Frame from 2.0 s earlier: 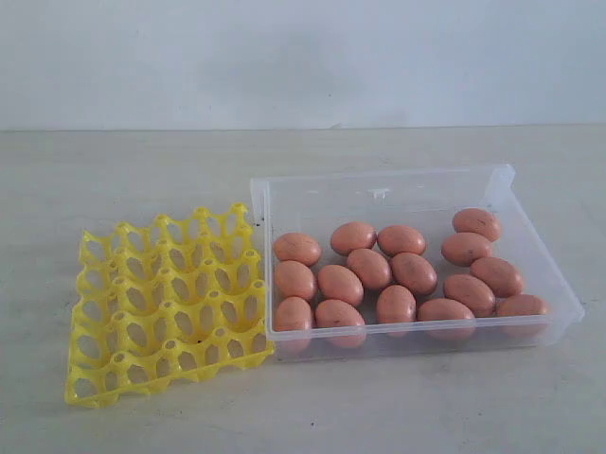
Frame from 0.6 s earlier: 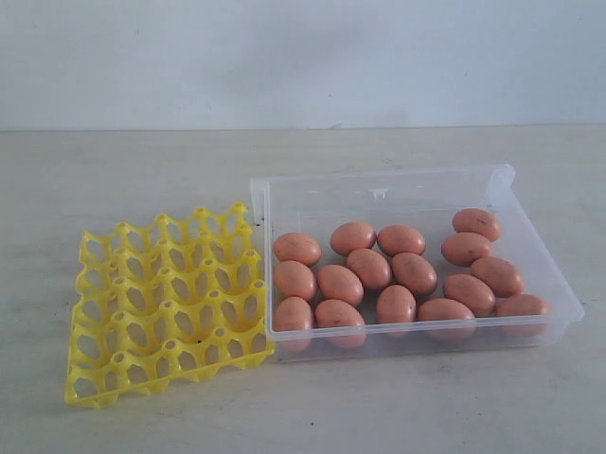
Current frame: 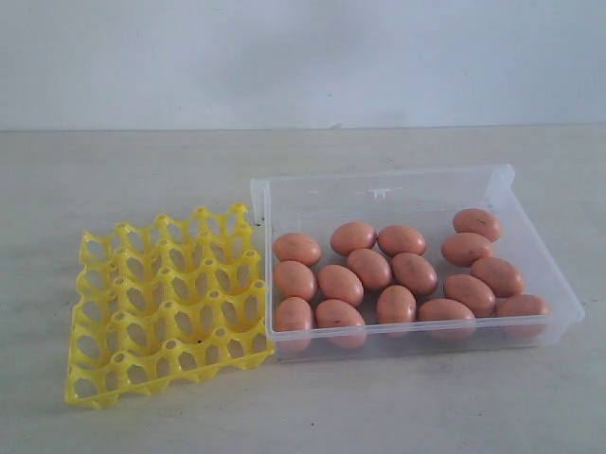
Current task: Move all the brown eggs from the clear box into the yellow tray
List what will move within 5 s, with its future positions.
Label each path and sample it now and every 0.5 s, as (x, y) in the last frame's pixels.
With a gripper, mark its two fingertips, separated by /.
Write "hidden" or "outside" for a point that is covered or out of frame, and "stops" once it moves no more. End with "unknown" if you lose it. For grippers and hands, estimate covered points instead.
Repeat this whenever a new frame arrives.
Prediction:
brown egg: (414, 273) (414, 273) (414, 273) (414, 273) (414, 273) (414, 273) (414, 273) (414, 273) (420, 276) (383, 203) (355, 149)
robot's right gripper: outside outside outside outside (440, 165)/(440, 165) (394, 229)/(425, 210) (396, 251)/(427, 234) (388, 271)/(420, 258) (392, 285)/(424, 274) (387, 226)/(418, 217) (199, 167)/(233, 153)

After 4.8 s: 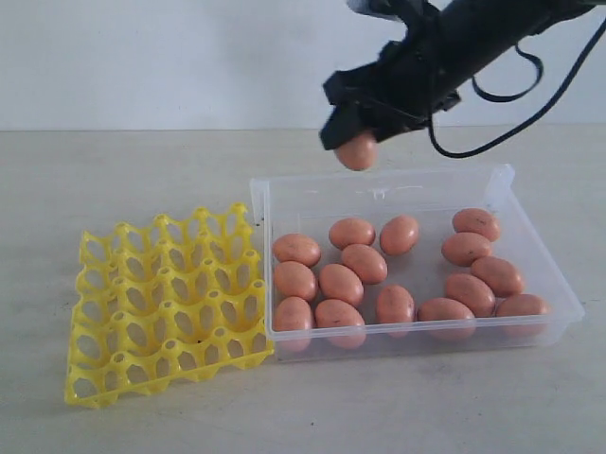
brown egg: (355, 149) hidden hidden hidden (85, 236) (89, 235) (94, 235) (101, 240) stops
brown egg: (399, 235) (413, 238) (421, 240) hidden hidden hidden hidden (421, 240) stops
robot's right gripper: (315, 139)/(348, 138) (78, 61)/(130, 41) (48, 162)/(93, 149) (47, 226)/(87, 208) (57, 248)/(93, 224) (61, 239)/(96, 214) (62, 244)/(104, 215) (78, 175)/(123, 149) (269, 240)/(269, 240) (319, 244)/(367, 241) (357, 281)/(407, 275)

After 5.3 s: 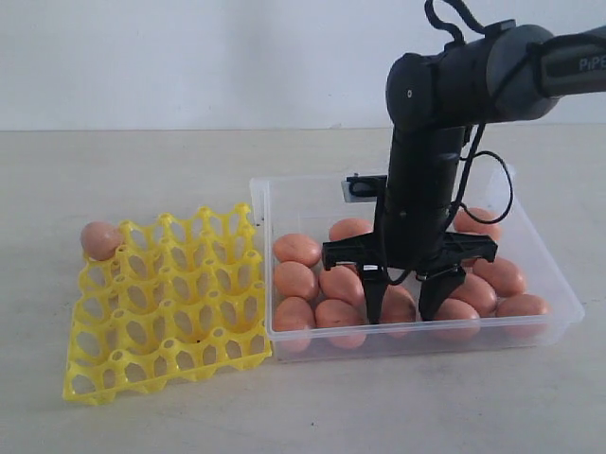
brown egg: (396, 309) (390, 309) (327, 188) (228, 178) (129, 167) (145, 213) (145, 215) (144, 221) (143, 232) stops
robot's right gripper: (370, 321)/(422, 317) (363, 318)/(406, 317) (294, 193)/(338, 183) (115, 114)/(160, 115) (100, 180)/(139, 177) (120, 227)/(156, 215) (122, 232)/(155, 214) (122, 232)/(155, 213) (120, 239)/(156, 213) (120, 41)/(120, 41) (346, 235)/(346, 235)

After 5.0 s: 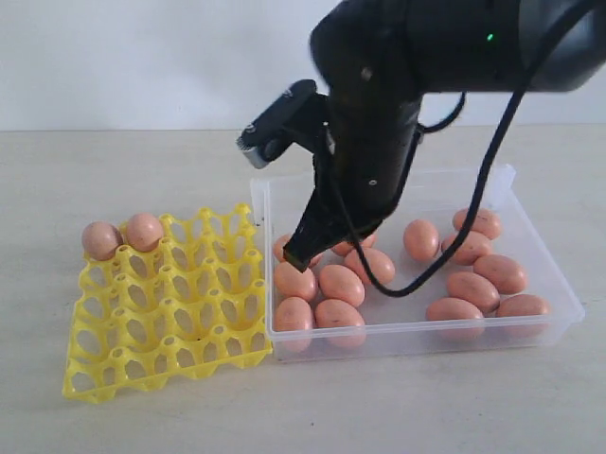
brown egg: (340, 286) (340, 286) (312, 247) (284, 209) (208, 146) (151, 121) (188, 172) (187, 194) (180, 199) (177, 207) (178, 211)
brown egg: (352, 238) hidden hidden hidden (346, 258) (336, 272) (352, 286) (363, 293) stops
brown egg: (369, 267) (369, 267) (380, 287) (390, 307) (399, 323) stops
robot's right gripper: (346, 235)/(346, 235) (323, 292)/(356, 255) (321, 306)/(355, 272) (321, 298)/(350, 275) (167, 150)/(211, 138) (126, 131)/(171, 128) (158, 192)/(197, 187) (159, 205)/(196, 199) (148, 210)/(186, 202) (152, 222)/(190, 212) (152, 222)/(189, 211)

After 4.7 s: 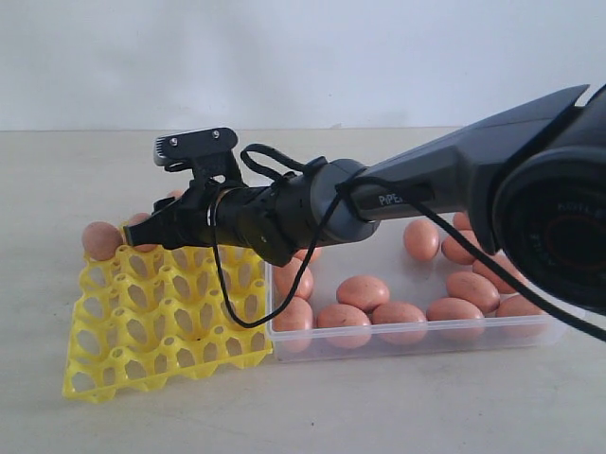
brown egg: (178, 211) (178, 211) (177, 211) hidden hidden hidden (185, 221) stops
robot's right gripper: (152, 221)/(190, 211) (152, 222)/(189, 211) (152, 222)/(189, 210) (152, 222)/(189, 210) (149, 234)/(200, 213) (137, 191)/(192, 169) (206, 200)/(206, 200) (376, 236)/(376, 236) (357, 271)/(374, 230) (333, 280)/(346, 239) (353, 287)/(370, 251)

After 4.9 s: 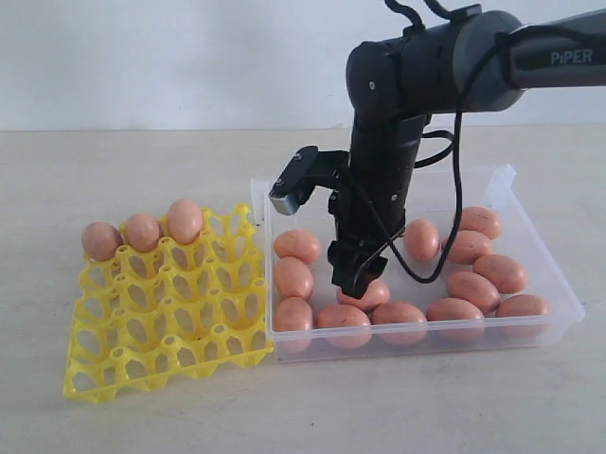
brown egg: (363, 293) (367, 293) (355, 269) (276, 153) (236, 139) hidden hidden hidden hidden hidden (222, 218)
robot's right gripper: (347, 293)/(362, 255) (343, 291)/(357, 256) (356, 303)/(366, 272) (267, 157)/(306, 147) (167, 120)/(215, 117) (178, 149)/(219, 150) (190, 199)/(229, 194) (189, 208)/(226, 203) (189, 212)/(226, 203) (187, 212)/(228, 202) (181, 179)/(224, 169)

